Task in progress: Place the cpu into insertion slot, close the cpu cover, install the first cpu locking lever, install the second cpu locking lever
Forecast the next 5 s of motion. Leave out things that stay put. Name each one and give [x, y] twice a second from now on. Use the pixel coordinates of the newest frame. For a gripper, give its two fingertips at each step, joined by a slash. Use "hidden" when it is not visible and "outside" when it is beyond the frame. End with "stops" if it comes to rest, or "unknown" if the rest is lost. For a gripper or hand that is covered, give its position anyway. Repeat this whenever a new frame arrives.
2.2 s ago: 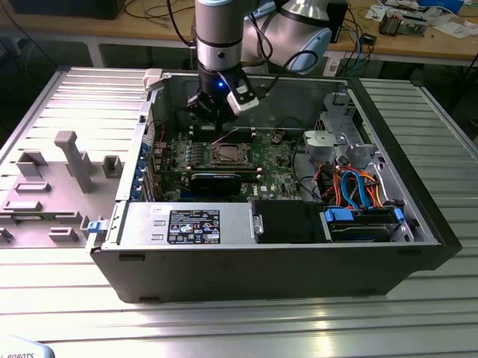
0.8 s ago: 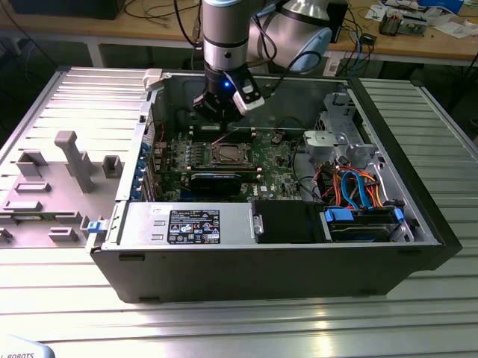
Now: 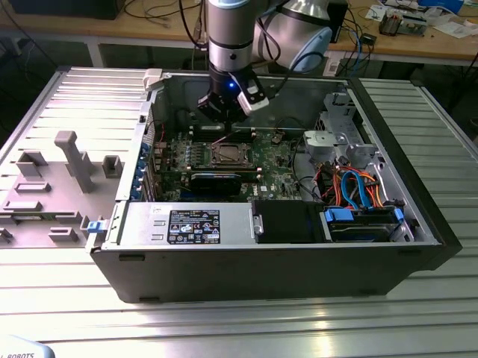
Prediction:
gripper: [227, 134]/[227, 134] [229, 134]/[229, 134] [231, 135]/[231, 135] [232, 135]/[232, 135] [232, 135]/[232, 135] [232, 136]/[232, 136] [233, 137]/[233, 137] [234, 138]/[234, 138] [235, 139]/[235, 139] stops

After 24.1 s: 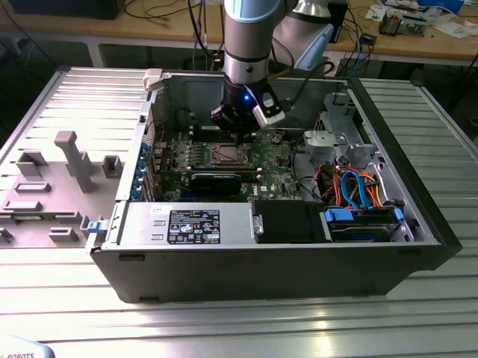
gripper: [239, 144]/[239, 144] [240, 139]/[239, 139] [240, 138]/[239, 138] [240, 140]/[240, 140] [240, 143]/[240, 143] [240, 143]/[240, 143] [240, 142]/[240, 142] [240, 142]/[239, 142] [238, 146]/[238, 146] [232, 148]/[232, 148] [232, 152]/[231, 152]

